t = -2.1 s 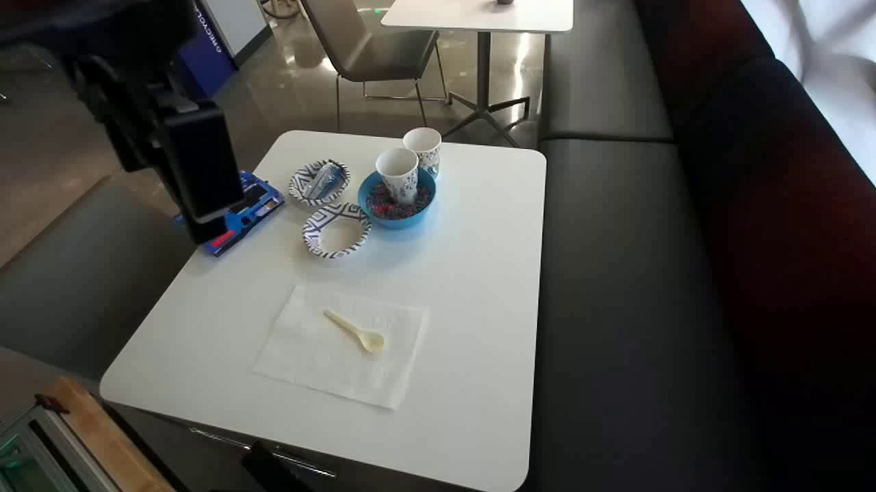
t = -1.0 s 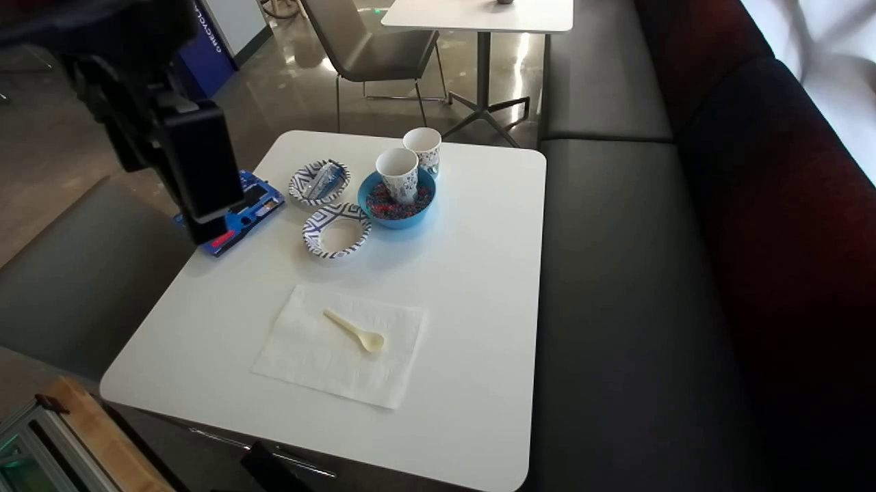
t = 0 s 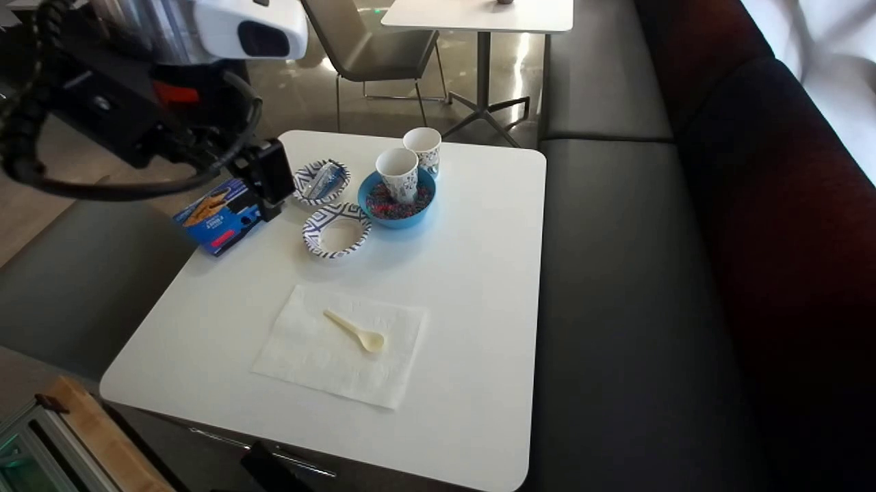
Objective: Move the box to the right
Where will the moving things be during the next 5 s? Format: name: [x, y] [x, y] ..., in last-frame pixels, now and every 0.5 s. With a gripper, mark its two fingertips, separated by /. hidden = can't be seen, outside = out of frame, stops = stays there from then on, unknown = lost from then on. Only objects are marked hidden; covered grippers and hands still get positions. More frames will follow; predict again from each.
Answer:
gripper: [272, 216]/[215, 181] [276, 199]/[224, 171] [251, 193]/[203, 164] [272, 206]/[233, 179] [275, 208]/[238, 181] [275, 208]/[238, 182] [262, 216]/[222, 194] [271, 218]/[234, 196] [263, 218]/[231, 198] [255, 216]/[234, 203] [261, 219]/[237, 204]

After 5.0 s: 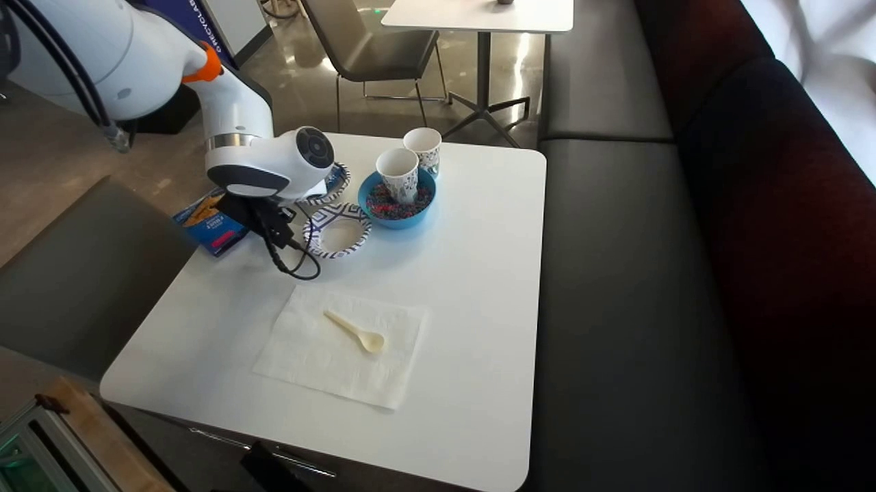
blue cardboard box: [229, 213] [227, 213] [226, 212] [225, 209] [224, 209] [223, 217] [223, 226] [223, 236] [222, 246] stops
gripper: [261, 219]/[237, 204] [257, 218]/[234, 202] [254, 216]/[237, 204] [247, 206]/[246, 206] [247, 207]/[246, 207] [239, 212]/[239, 212] [234, 208]/[234, 208] [231, 220]/[230, 219] [226, 231]/[226, 231] [218, 226]/[218, 226] [205, 223]/[204, 223]

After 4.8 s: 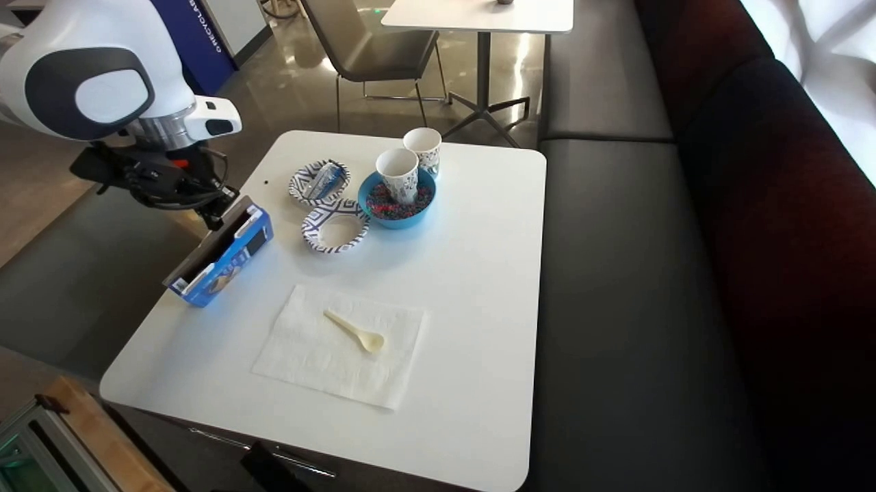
blue cardboard box: [220, 253] [218, 251] [208, 247] [206, 227] [236, 218] [283, 235] [313, 227] [352, 220] [425, 209] [473, 188] [487, 166]
gripper: [217, 225]/[217, 225] [186, 217]/[185, 217] [178, 210]/[177, 210] [176, 189]/[175, 189] [208, 177]/[207, 177] [260, 199]/[260, 198] [266, 200]/[265, 199] [340, 183]/[340, 182] [424, 169]/[424, 168] [478, 142]/[478, 141] [495, 126]/[495, 126]

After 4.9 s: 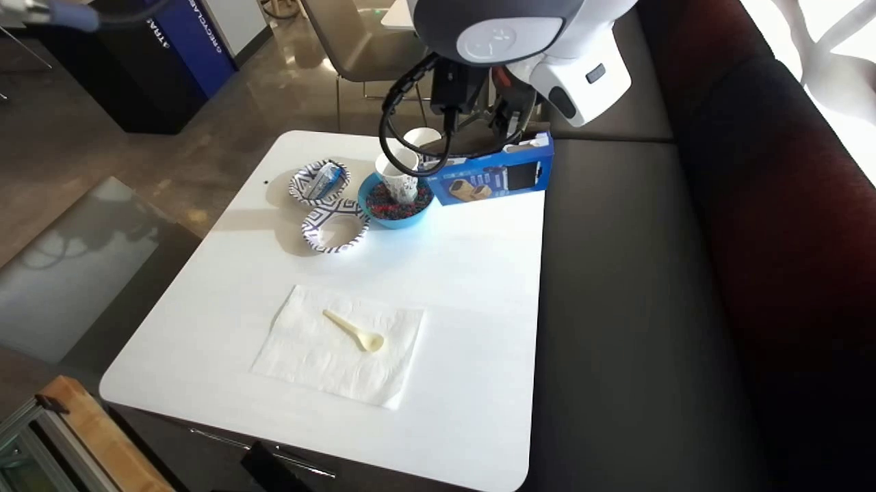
blue cardboard box: [487, 168] [486, 154] [508, 178] [508, 173] [505, 173] [501, 173] [498, 175] [500, 183] [502, 191] [495, 205] [487, 220]
gripper: [496, 128]/[496, 128] [494, 115]/[494, 114] [514, 140]/[514, 139] [515, 135]/[515, 134] [505, 140]/[506, 140] [502, 133]/[502, 133] [509, 146]/[509, 146] [519, 164]/[519, 163] [517, 192]/[518, 192] [494, 221]/[494, 220] [487, 242]/[487, 242]

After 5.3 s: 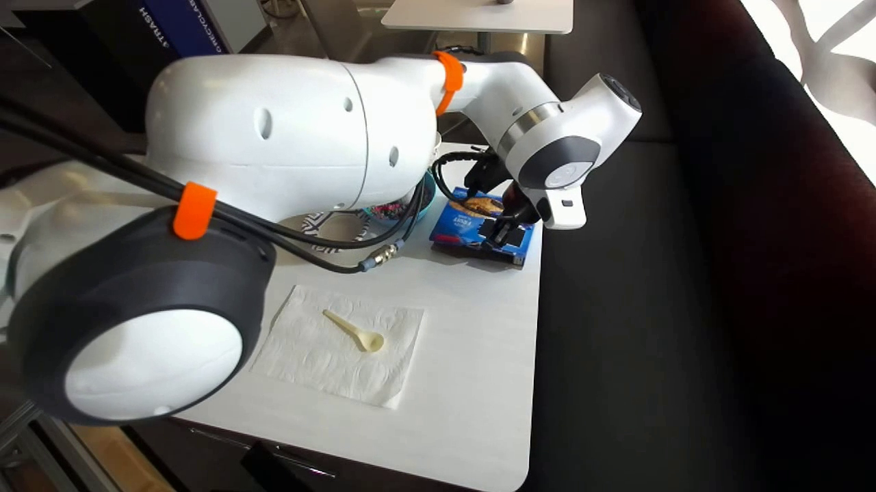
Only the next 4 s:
blue cardboard box: [485, 227] [482, 234] [479, 244] [478, 251] [480, 254] [487, 248] [496, 231] stops
gripper: [487, 251]/[487, 250] [484, 255]/[484, 255] [475, 270]/[475, 270] [468, 276]/[468, 276] [462, 290]/[462, 290] [485, 271]/[485, 271] [497, 257]/[497, 257] [490, 260]/[491, 259] [493, 255]/[504, 239]

